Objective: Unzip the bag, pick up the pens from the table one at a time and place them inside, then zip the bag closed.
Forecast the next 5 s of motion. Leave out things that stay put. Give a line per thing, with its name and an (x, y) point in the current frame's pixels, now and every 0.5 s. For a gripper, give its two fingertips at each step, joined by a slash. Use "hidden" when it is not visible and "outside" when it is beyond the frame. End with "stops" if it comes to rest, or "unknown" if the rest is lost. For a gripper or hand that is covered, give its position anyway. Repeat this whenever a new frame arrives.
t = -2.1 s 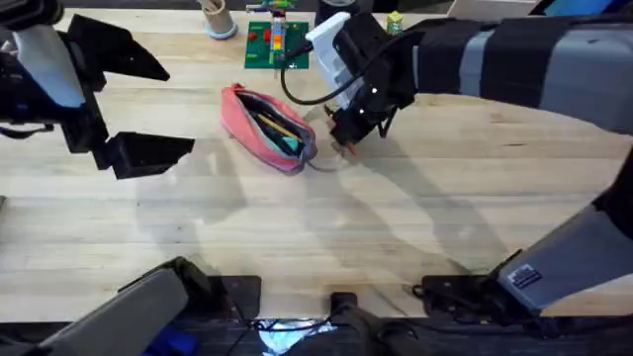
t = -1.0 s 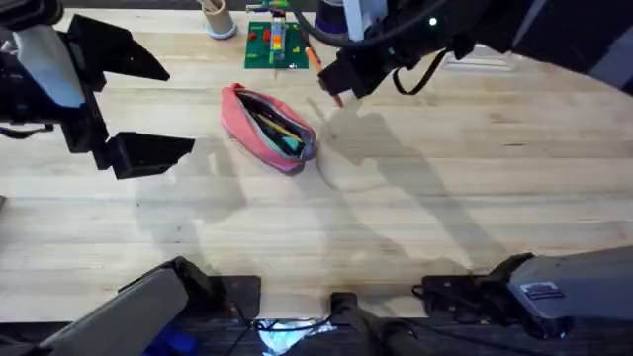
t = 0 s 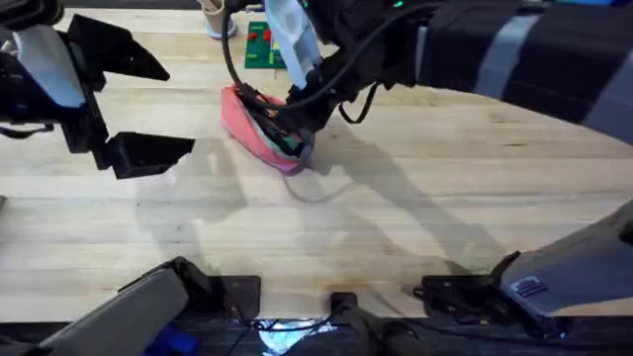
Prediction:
orange pen: (281, 115) (282, 124) stops
robot's left gripper: (170, 78)/(193, 137) (170, 78)/(193, 137) (170, 78)/(193, 137) (170, 78)/(193, 137) (170, 78)/(193, 137) (170, 78)/(193, 137) (170, 78)/(193, 137) (179, 81)/(198, 134) (203, 97)/(211, 140) (201, 93)/(210, 135) (201, 93)/(210, 135)
robot's right gripper: (280, 120)/(280, 120) (279, 133)/(279, 133) (268, 140)/(280, 124) (262, 149)/(284, 118) (256, 128)/(284, 97) (269, 89)/(309, 85) (269, 87)/(310, 85) (260, 77)/(301, 76) (231, 53)/(279, 51) (216, 49)/(266, 46) (217, 66)/(262, 67)

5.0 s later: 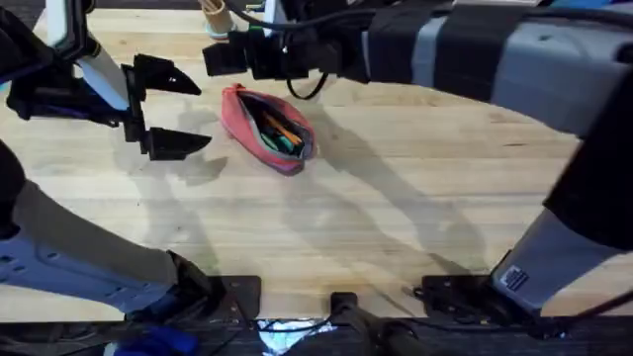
robot's right gripper: (217, 66)/(262, 67) (226, 78)/(266, 87) (220, 77)/(259, 89) (229, 82)/(249, 88) (238, 83)/(239, 83) (235, 77)/(235, 77) (232, 67)/(232, 67) (228, 55)/(228, 55) (227, 62)/(246, 57) (202, 43)/(245, 15) (214, 58)/(255, 30)

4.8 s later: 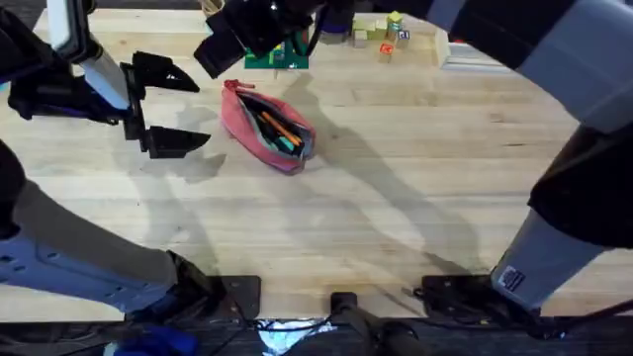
robot's left gripper: (199, 90)/(209, 133) (199, 90)/(209, 133) (199, 90)/(209, 133) (199, 90)/(209, 133) (199, 90)/(209, 133) (199, 90)/(209, 133) (199, 90)/(209, 133) (199, 90)/(209, 133) (199, 90)/(209, 133) (198, 88)/(208, 131) (207, 77)/(216, 123)
robot's right gripper: (216, 61)/(257, 32) (208, 60)/(251, 33) (213, 83)/(249, 58) (213, 89)/(248, 66) (216, 87)/(246, 68) (215, 87)/(246, 69) (218, 86)/(242, 73) (222, 85)/(229, 81) (225, 82)/(226, 82) (221, 73)/(221, 73) (221, 73)/(221, 73)

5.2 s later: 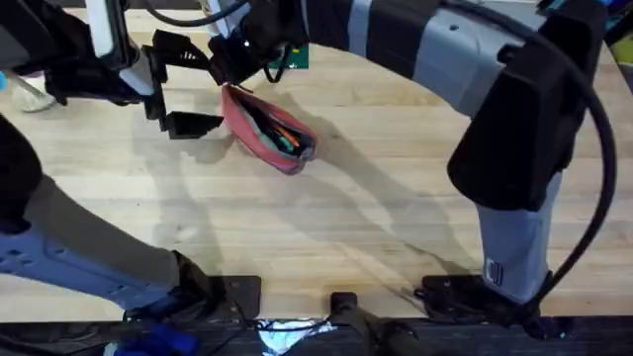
pink zippered pencil bag: (268, 129) (269, 129) (273, 128) (276, 128) (278, 129) (280, 131) (282, 131) (284, 132) (285, 130) (279, 127) (277, 127)
orange pen: (281, 130) (281, 130) (283, 130) (286, 130) (288, 130) (290, 130) (292, 130) (294, 131) (296, 131) (291, 127) (290, 126)
robot's left gripper: (214, 70)/(223, 116) (221, 67)/(232, 104) (239, 82)/(241, 94) (241, 88)/(241, 88) (245, 89)/(245, 90) (247, 90)/(247, 90) (248, 90)/(248, 90) (253, 88)/(253, 88) (253, 87)/(253, 87) (240, 90)/(240, 90) (240, 90)/(240, 90)
robot's right gripper: (222, 74)/(222, 74) (222, 73)/(222, 73) (226, 71)/(226, 71) (228, 75)/(228, 75) (244, 85)/(244, 85) (250, 89)/(250, 89) (256, 92)/(256, 92) (270, 94)/(271, 94) (291, 104)/(291, 104) (322, 111)/(322, 111) (322, 98)/(322, 98)

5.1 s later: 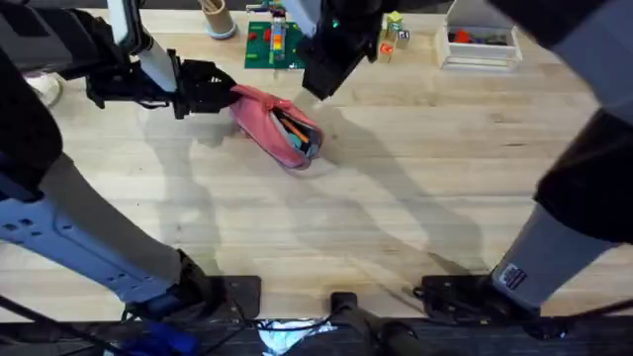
robot's right gripper: (323, 91)/(324, 91) (284, 116)/(316, 73) (255, 90)/(290, 46) (254, 104)/(285, 65) (251, 115)/(279, 79) (252, 123)/(277, 92) (258, 114)/(271, 98) (259, 112)/(271, 97) (260, 110)/(271, 96) (257, 99)/(268, 85) (263, 92)/(263, 92)

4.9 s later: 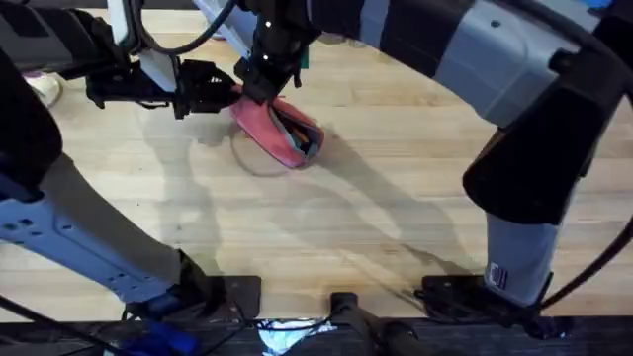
robot's right gripper: (263, 92)/(263, 92) (263, 84)/(263, 84) (264, 49)/(264, 49) (236, 57)/(290, 42) (235, 46)/(294, 57) (237, 54)/(295, 64) (242, 77)/(294, 85) (243, 86)/(292, 93) (245, 88)/(290, 95) (246, 88)/(288, 96) (256, 95)/(280, 99)

